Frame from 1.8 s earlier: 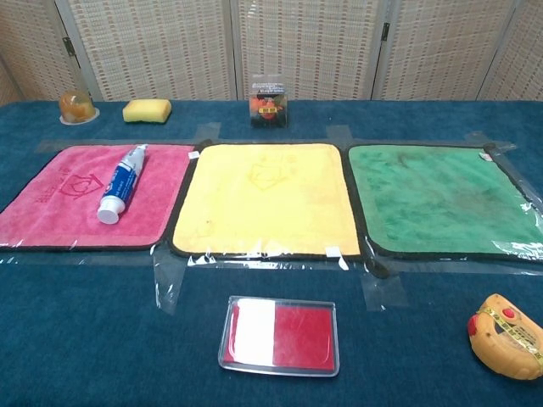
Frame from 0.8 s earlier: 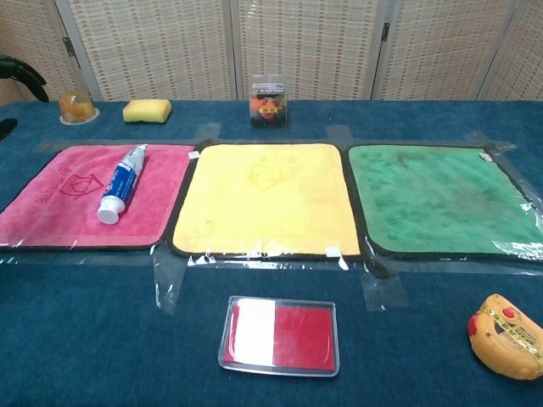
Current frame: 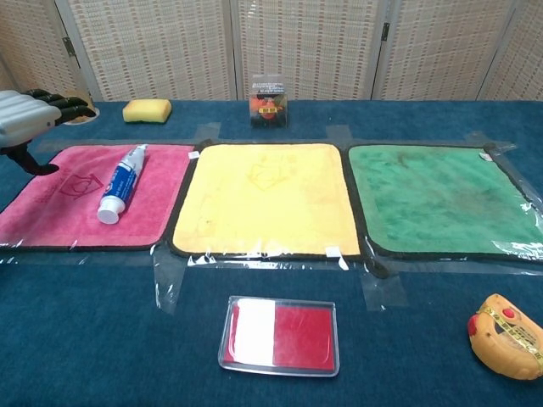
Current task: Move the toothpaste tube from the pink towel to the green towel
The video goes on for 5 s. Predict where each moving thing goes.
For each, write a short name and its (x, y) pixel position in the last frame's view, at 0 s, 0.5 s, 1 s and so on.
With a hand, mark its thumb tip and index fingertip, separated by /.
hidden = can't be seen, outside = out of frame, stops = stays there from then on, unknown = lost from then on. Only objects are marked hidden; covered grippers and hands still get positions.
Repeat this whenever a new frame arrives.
blue and white toothpaste tube: (122, 183) (122, 183) (126, 182) (143, 179) (153, 178) (153, 178) (153, 178) (176, 182) (204, 187) (229, 192) (227, 194)
left robot hand: (57, 168)/(93, 114) (79, 180)/(117, 131) (100, 188)/(139, 141) (142, 188)/(184, 141) (172, 183)/(216, 134) (114, 169)/(156, 120) (97, 172)/(136, 127) (125, 172)/(166, 129) (159, 173)/(201, 131) (206, 177)/(253, 132) (194, 176)/(242, 129)

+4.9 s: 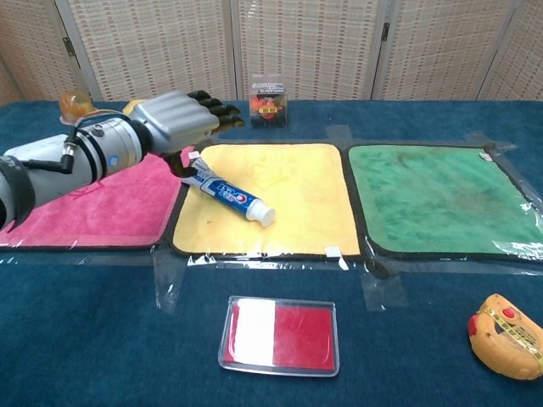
blue and white toothpaste tube: (227, 194) (227, 194) (246, 196) (253, 196) (251, 197) (251, 197) (251, 197) (251, 197) (251, 197) (270, 188) (302, 174)
left robot hand: (195, 171)/(243, 124) (190, 193)/(238, 148) (227, 195)/(276, 150) (247, 173)/(294, 119) (183, 125)/(217, 64) (75, 103)/(100, 37) (21, 102)/(45, 29) (12, 107)/(37, 32) (7, 117)/(33, 43) (9, 123)/(34, 50) (15, 125)/(40, 52)
right robot hand: outside outside outside outside outside (478, 185)/(393, 116) (376, 187)/(299, 134) (270, 194)/(214, 169) (244, 207)/(202, 194) (275, 199)/(235, 188) (328, 177)/(285, 167)

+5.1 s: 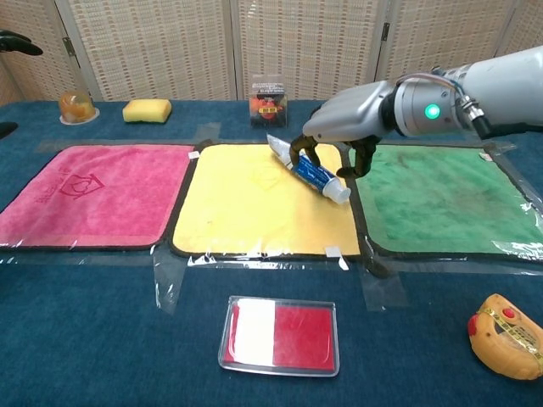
blue and white toothpaste tube: (309, 171) (307, 172) (307, 172) (314, 168) (318, 166) (319, 165) (324, 166) (343, 167) (364, 168) stops
left robot hand: (16, 125)/(41, 53) (10, 130)/(34, 58) (5, 133)/(29, 60) (8, 134)/(33, 62) (10, 134)/(34, 61) (2, 139)/(21, 65) (0, 143)/(14, 69) (0, 144)/(17, 71) (2, 145)/(26, 73) (2, 148)/(23, 76) (0, 151)/(16, 78)
right robot hand: (339, 173)/(295, 163) (301, 168)/(262, 157) (309, 176)/(274, 168) (354, 181)/(321, 175) (381, 159)/(346, 150) (345, 155)/(309, 142) (333, 168)/(302, 158) (354, 179)/(325, 172) (406, 184)/(372, 176) (416, 174)/(378, 158) (375, 156)/(332, 126)

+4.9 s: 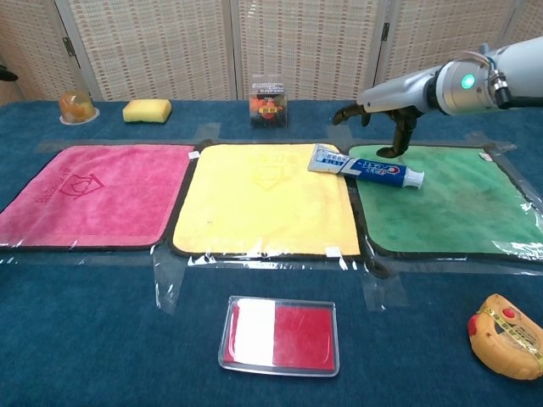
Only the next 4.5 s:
blue and white toothpaste tube: (364, 168) (364, 168) (369, 174) (391, 187) (390, 186) (392, 186) (402, 187) (423, 189) stops
left robot hand: (0, 150)/(16, 78) (0, 152)/(13, 79) (0, 153)/(13, 80) (0, 149)/(18, 76) (0, 143)/(14, 70) outside outside (0, 147)/(5, 74) (0, 134)/(7, 61) outside
right robot hand: (378, 153)/(334, 122) (362, 169)/(324, 141) (368, 184)/(325, 157) (401, 192)/(348, 168) (379, 181)/(329, 163) (349, 190)/(316, 186) (385, 189)/(351, 185) (432, 181)/(393, 175) (487, 145)/(441, 129) outside

